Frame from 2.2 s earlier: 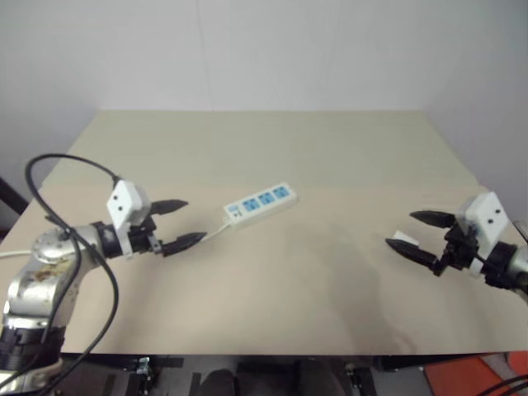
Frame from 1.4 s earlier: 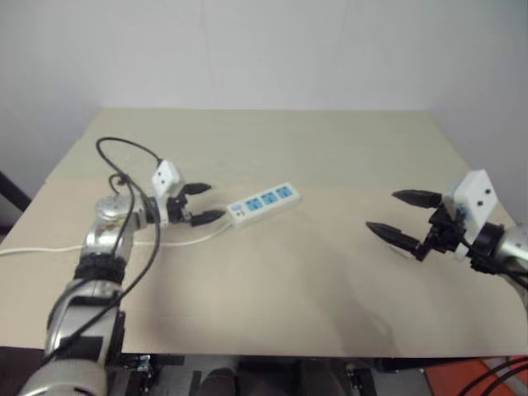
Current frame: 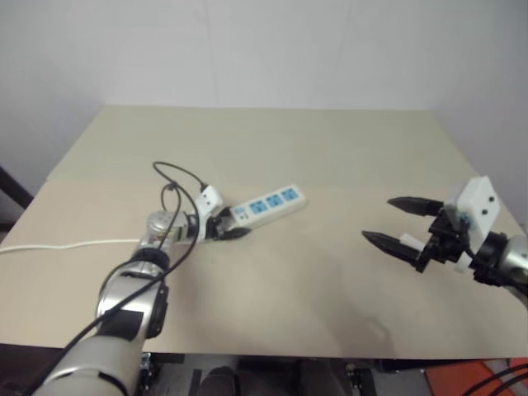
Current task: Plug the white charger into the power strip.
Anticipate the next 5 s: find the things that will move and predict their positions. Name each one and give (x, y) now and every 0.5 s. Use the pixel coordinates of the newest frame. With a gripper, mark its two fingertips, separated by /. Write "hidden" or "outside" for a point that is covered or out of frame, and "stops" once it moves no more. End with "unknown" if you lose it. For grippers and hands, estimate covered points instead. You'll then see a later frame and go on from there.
white power strip with blue sockets: (268, 206) (277, 241) (278, 256) (278, 256) (278, 258) (279, 256) (287, 252) (297, 248) (293, 247) stops
white charger: (412, 247) (411, 246) (408, 245) (407, 245) (407, 245) (408, 244) (411, 245) (414, 247) (412, 244) (409, 243) (390, 233)
left gripper: (240, 207)/(252, 229) (248, 231)/(250, 261) (253, 239)/(252, 271) (255, 239)/(257, 272) (255, 242)/(258, 273) (255, 241)/(260, 271) (262, 239)/(268, 268) (270, 237)/(279, 265) (266, 237)/(276, 265) (264, 238)/(274, 266) (263, 239)/(272, 267)
right gripper: (387, 201)/(361, 233) (396, 200)/(371, 230) (401, 200)/(374, 230) (405, 199)/(378, 229) (406, 196)/(379, 226) (411, 193)/(385, 220) (412, 205)/(390, 229) (412, 220)/(395, 241) (405, 228)/(391, 250) (399, 231)/(388, 249) (377, 224)/(370, 235)

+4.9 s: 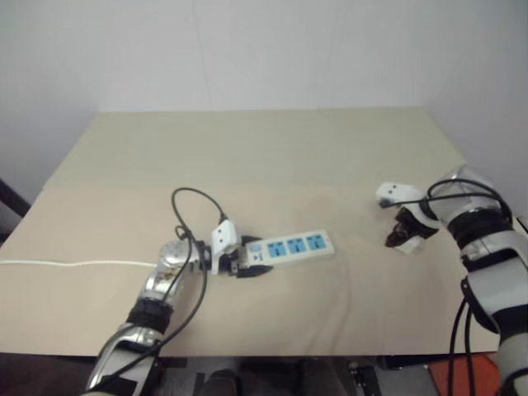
white power strip with blue sockets: (290, 249) (288, 252) (290, 262) (289, 262) (289, 262) (289, 264) (287, 265) (285, 267) (282, 268) (279, 268) (276, 268)
white charger: (407, 242) (321, 198) (272, 232) (267, 238) (269, 243) (270, 247) (269, 249) (268, 250) (266, 251) (262, 252) (260, 249)
left gripper: (263, 239)/(273, 267) (262, 238)/(269, 267) (265, 245)/(268, 276) (263, 246)/(269, 278) (263, 247)/(268, 278) (263, 249)/(268, 280) (262, 250)/(267, 281) (259, 252)/(265, 282) (256, 253)/(262, 283) (252, 253)/(259, 284) (250, 253)/(257, 284)
right gripper: (394, 233)/(385, 245) (312, 187)/(307, 195) (263, 219)/(258, 230) (258, 226)/(253, 238) (260, 231)/(254, 246) (261, 235)/(257, 249) (261, 236)/(257, 251) (259, 237)/(256, 252) (257, 239)/(254, 254) (253, 239)/(251, 254) (250, 237)/(248, 252)

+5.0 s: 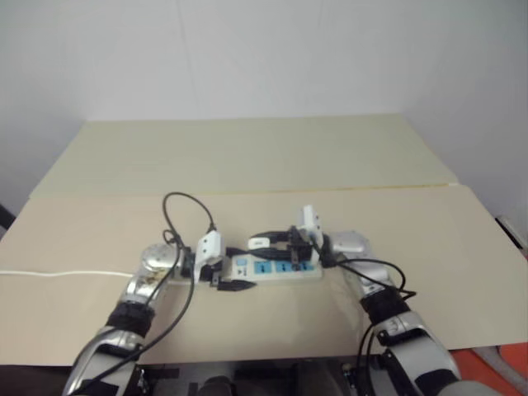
white charger: (260, 249) (258, 247) (260, 243) (262, 256) (263, 258) (262, 257) (261, 258) (260, 259) (261, 260) (263, 260) (265, 258)
right gripper: (250, 237)/(248, 252) (249, 235)/(246, 250) (251, 229)/(248, 245) (253, 244)/(249, 259) (253, 246)/(250, 261) (254, 245)/(252, 260) (253, 246)/(250, 261) (252, 247)/(249, 262) (257, 246)/(256, 266) (290, 236)/(287, 265) (329, 226)/(325, 257)

